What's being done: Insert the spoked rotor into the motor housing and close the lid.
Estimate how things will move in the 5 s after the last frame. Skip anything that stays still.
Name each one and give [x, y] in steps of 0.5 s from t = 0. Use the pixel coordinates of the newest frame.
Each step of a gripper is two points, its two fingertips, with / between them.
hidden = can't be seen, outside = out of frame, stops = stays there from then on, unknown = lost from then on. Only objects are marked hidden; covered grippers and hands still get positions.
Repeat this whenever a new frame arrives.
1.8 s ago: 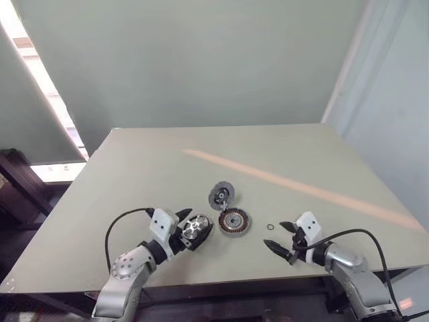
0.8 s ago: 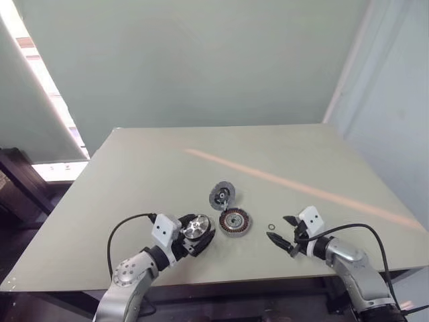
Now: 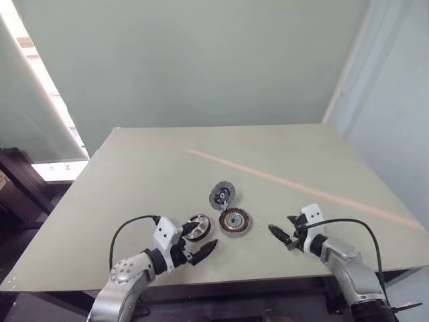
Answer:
small dark ring washer: [270, 227] [270, 227] [270, 227] [268, 223] [259, 221] [246, 220] [233, 219] stops
left gripper: [199, 223]/[218, 240] [203, 229]/[221, 248] [202, 230]/[221, 249] [201, 229]/[220, 247] [200, 228]/[219, 246] [199, 227]/[218, 244] stops
right gripper: [269, 226]/[287, 217] [263, 232]/[280, 223] [261, 230]/[276, 222] [263, 224]/[269, 220] [257, 221]/[259, 219] [244, 221]/[247, 218] [231, 220]/[234, 218] [231, 220]/[233, 218] [231, 220]/[234, 218] [230, 219]/[233, 217] [225, 217]/[229, 214]

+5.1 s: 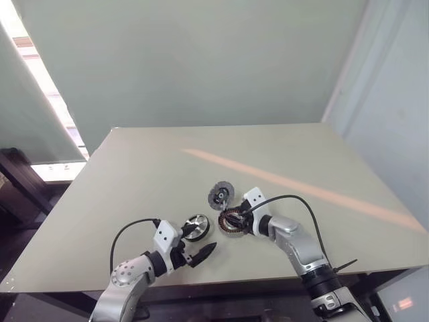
spoked metal rotor: [196, 228] [196, 228] [195, 228] [196, 227] [199, 226] [200, 225] [213, 219] [225, 214] [228, 216] stops
left gripper: [198, 225]/[217, 242] [194, 229]/[214, 243] [188, 241]/[208, 242] [199, 234]/[202, 232] [197, 217]/[202, 218] [195, 220]/[197, 224] [206, 215]/[209, 219] [218, 209]/[220, 213] [222, 208]/[224, 211] [225, 203]/[227, 208] [228, 199]/[230, 205]
right gripper: [225, 216]/[228, 213] [229, 216]/[232, 213] [230, 211]/[233, 210] [232, 209]/[235, 207] [235, 209]/[239, 207] [239, 210]/[242, 207] [247, 218]/[251, 216] [256, 226]/[259, 224] [258, 228]/[262, 226] stops

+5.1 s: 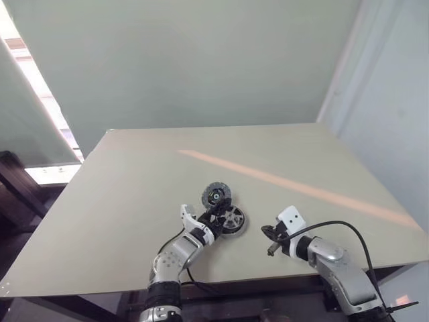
left gripper: [229, 199]/[231, 204] [231, 201]/[235, 205] [200, 208]/[204, 209] [167, 208]/[190, 213] [173, 209]/[196, 214] [178, 208]/[201, 215] [180, 208]/[203, 215] [181, 214]/[203, 225] [182, 218]/[204, 231] [186, 220]/[207, 234] [188, 224]/[209, 237]
right gripper: [261, 229]/[265, 226] [260, 228]/[263, 225] [258, 227]/[261, 224] [229, 205]/[232, 203] [231, 213]/[234, 211] [233, 217]/[236, 214] [237, 235]/[244, 225] [239, 248]/[251, 223] [241, 245]/[248, 219] [241, 241]/[245, 216] [239, 239]/[242, 213]

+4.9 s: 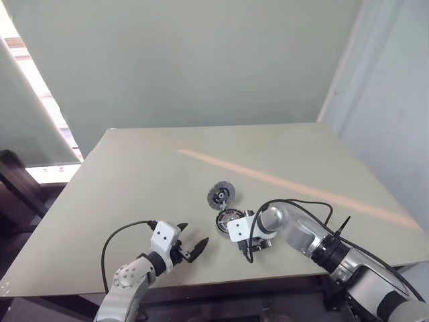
spoked metal rotor: [231, 221] [233, 219] [232, 223] [224, 230] [206, 230] [205, 230] [204, 230] [205, 235] stops
motor housing with copper coils: [231, 223] [234, 221] [232, 225] [224, 232] [207, 233] [206, 232] [204, 233] [206, 237] stops
round grey motor lid: [221, 195] [237, 192] [240, 199] [241, 208] [231, 221] [231, 223] hidden [227, 223] hidden [223, 216] [218, 221]
left gripper: [188, 223]/[208, 237] [189, 225]/[210, 238] [182, 223]/[204, 236] [173, 224]/[195, 236] [168, 229]/[190, 241] [166, 231]/[188, 242] [166, 231]/[188, 242] [166, 232]/[189, 243] [166, 231]/[189, 243] [158, 243]/[181, 253] [161, 242]/[183, 252]
right gripper: [239, 240]/[243, 214] [238, 236]/[241, 210] [234, 239]/[237, 213] [223, 246]/[230, 219] [203, 246]/[216, 221] [212, 250]/[220, 225] [199, 246]/[204, 219] [210, 226]/[216, 215] [201, 219]/[205, 207] [233, 187]/[235, 180] [221, 205]/[227, 193]

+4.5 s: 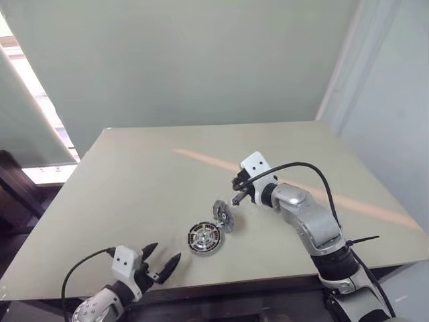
round grey motor lid: [223, 216] [218, 221] [213, 226] [208, 230] [207, 231] [206, 231] [205, 232] [204, 233] [202, 235] stops
left gripper: [158, 243]/[181, 253] [161, 242]/[183, 252] [165, 242]/[184, 251] [174, 245]/[184, 250] [177, 247]/[184, 251] [180, 249]/[184, 251] [181, 251]/[185, 252] [182, 251]/[185, 252] [183, 251]/[186, 252] [184, 250]/[187, 252] [186, 251]/[189, 252]
right gripper: [233, 187]/[235, 180] [221, 205]/[227, 193] [208, 223]/[219, 206] [204, 233]/[218, 213] [206, 238]/[215, 216] [208, 244]/[212, 219] [206, 245]/[208, 221] [203, 245]/[205, 221] [201, 244]/[203, 222] stops

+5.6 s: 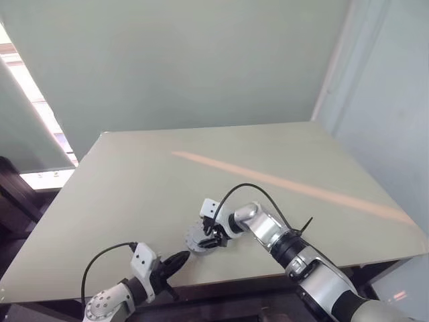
motor housing with copper coils: [202, 241] [201, 241] [199, 241] [198, 241] [196, 241] [194, 242] [193, 242] [194, 242] [196, 242] [199, 241] [202, 241]
round grey motor lid: [201, 237] [200, 237] [199, 238] [197, 238] [196, 238] [193, 240] [192, 240] [193, 240] [196, 239] [199, 237] [202, 237]
left gripper: [187, 251]/[190, 252] [188, 251]/[190, 252] [186, 252]/[189, 253] [183, 254]/[186, 255] [179, 255]/[182, 256] [178, 257]/[180, 258] [176, 260]/[179, 261] [184, 243]/[186, 244] [184, 243]/[187, 244] [186, 240]/[189, 241] [188, 236]/[191, 237]
right gripper: [198, 245]/[202, 222] [196, 245]/[200, 222] [194, 244]/[199, 222] [192, 244]/[197, 222] [190, 243]/[196, 223] [188, 246]/[192, 224] [188, 246]/[192, 224] [188, 247]/[193, 225] [191, 247]/[194, 224] [193, 246]/[196, 223] [197, 243]/[200, 220]

